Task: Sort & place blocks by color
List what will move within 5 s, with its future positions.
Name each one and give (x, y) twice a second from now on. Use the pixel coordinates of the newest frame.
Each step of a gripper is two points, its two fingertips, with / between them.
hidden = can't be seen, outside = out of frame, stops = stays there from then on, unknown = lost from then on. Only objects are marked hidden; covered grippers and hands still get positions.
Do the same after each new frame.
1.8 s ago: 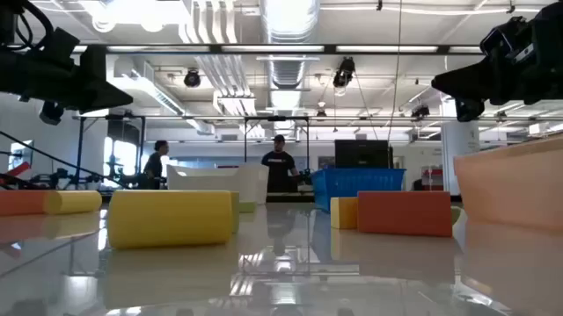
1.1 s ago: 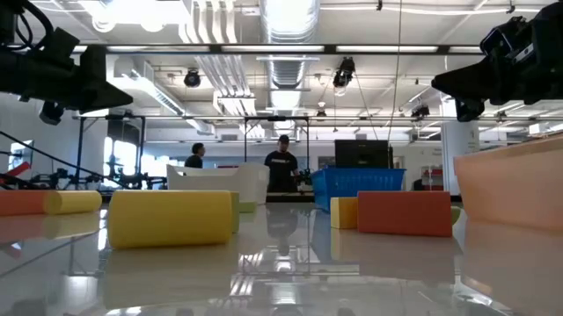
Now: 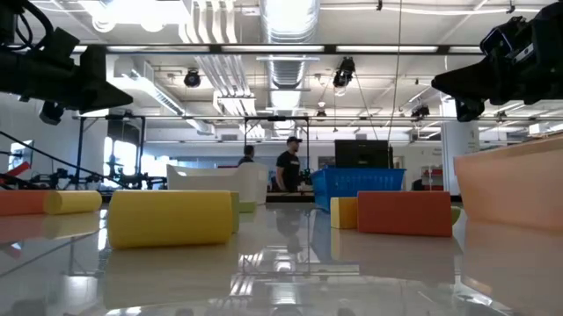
robot's left gripper: (128, 103)/(129, 102) (128, 103)/(129, 102) (128, 103)/(129, 102) (128, 102)/(129, 102) (128, 103)/(129, 102) (129, 88)/(129, 88) (117, 94)/(118, 94) (117, 94)/(118, 94) (120, 81)/(120, 80) (134, 49)/(134, 48) (134, 44)/(134, 44)
robot's right gripper: (434, 99)/(432, 101) (434, 99)/(432, 100) (434, 99)/(432, 100) (433, 98)/(432, 99) (431, 65)/(430, 68) (425, 64)/(424, 67) (422, 33)/(422, 35) (381, 5)/(381, 7) outside outside (242, 13)/(242, 13)

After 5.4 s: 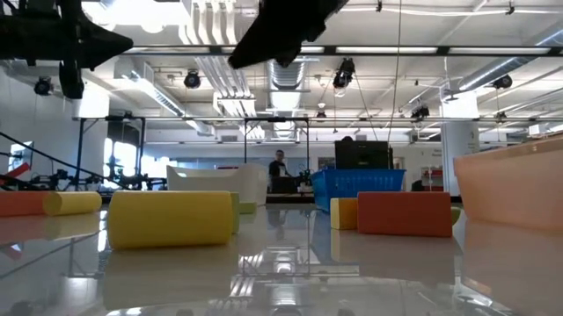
green cube block: (219, 212) (219, 212) (219, 212) (219, 212) (219, 212) hidden (222, 197) (276, 135) (418, 105) hidden hidden
robot's right gripper: (233, 71)/(233, 71) (226, 114)/(226, 116) (207, 108)/(206, 115) (218, 175)/(208, 178) (233, 195)/(222, 195) (217, 204)/(207, 201) (217, 206)/(212, 207) (285, 123)/(283, 128) (425, 100)/(427, 105) (534, 150)/(535, 153) (544, 168)/(544, 173)

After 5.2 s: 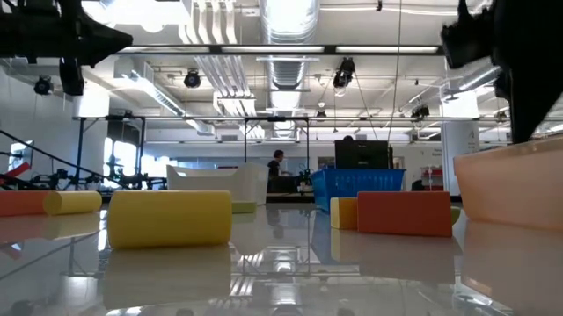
yellow cylinder block: (73, 202) (73, 202) (73, 202) (73, 202) (73, 202) (73, 202) (72, 202) (83, 198) (122, 185) (175, 169) (228, 154)
robot's left gripper: (134, 41)/(134, 40) (151, 24)/(151, 23) (183, 46)/(184, 45) (112, 130)/(112, 130) (74, 166)/(78, 167) (73, 178)/(90, 184) (77, 200)/(90, 208) (83, 202)/(92, 208) (149, 143)/(147, 146) (234, 113)/(229, 117) (244, 144)/(241, 148)
robot's right gripper: (522, 132)/(520, 142) (394, 89)/(390, 91) (342, 46)/(339, 48) (357, 16)/(355, 18) (358, 22)/(356, 24) (359, 27)/(357, 28) (359, 27)/(357, 28) (359, 27)/(357, 28) (359, 27)/(357, 29) (363, 25)/(361, 27) (365, 29)/(363, 31)

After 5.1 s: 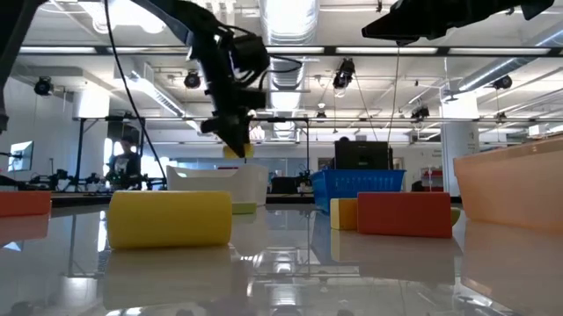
flat green block: hidden hidden hidden hidden hidden hidden hidden hidden (216, 157) (247, 83) (278, 9)
robot's left gripper: (243, 151)/(240, 156) (238, 169)/(234, 173) (235, 172)/(230, 179) (232, 150)/(228, 158) (213, 133)/(211, 138) (195, 176)/(194, 183) (184, 196)/(182, 203) (176, 205)/(176, 209) (214, 150)/(215, 150) (255, 29)/(257, 22) (274, 12)/(277, 2)
robot's right gripper: (365, 29)/(363, 31) (365, 30)/(363, 31) (365, 29)/(363, 30) (365, 28)/(362, 30) (364, 26)/(362, 28) (364, 25)/(361, 27) (364, 25)/(361, 27) (364, 25)/(362, 27) (362, 35)/(359, 37) (328, 2)/(327, 5) outside

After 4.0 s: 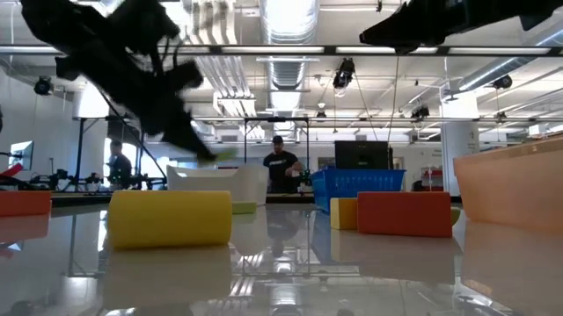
flat green block: (216, 157) (247, 83) (278, 9) (283, 4) (288, 1) (304, 11) (328, 28) (352, 45) (484, 90) (558, 133) hidden
robot's left gripper: (214, 150)/(215, 150) (255, 29)/(257, 22) (274, 12)/(277, 2) (280, 3)/outside outside outside (285, 11)/outside (264, 28)/(265, 17) (243, 30)/(248, 25) (244, 34)/(249, 29) (244, 36)/(249, 31)
robot's right gripper: (362, 35)/(359, 37) (328, 2)/(327, 5) outside outside outside outside outside (326, 18)/(325, 30) (493, 91)/(484, 99) outside outside

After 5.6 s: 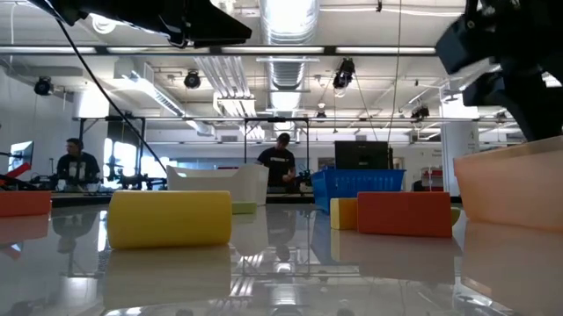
flat yellow block: hidden hidden hidden hidden hidden hidden hidden (225, 175) (223, 142) (219, 157) hidden
robot's left gripper: (243, 39)/(248, 35) (236, 63)/(240, 57) (219, 119)/(216, 123) (233, 159)/(224, 167) (238, 191)/(228, 200) (235, 204)/(225, 213) (229, 208)/(224, 211) (227, 170)/(223, 172) (223, 130)/(222, 132) (219, 167)/(218, 170) (218, 168)/(217, 173)
robot's right gripper: outside/(559, 159) (496, 82)/(480, 91) (444, 30)/(435, 38) (438, 32)/(432, 37) (439, 35)/(433, 40) (440, 38)/(434, 43) (441, 42)/(435, 47) stops

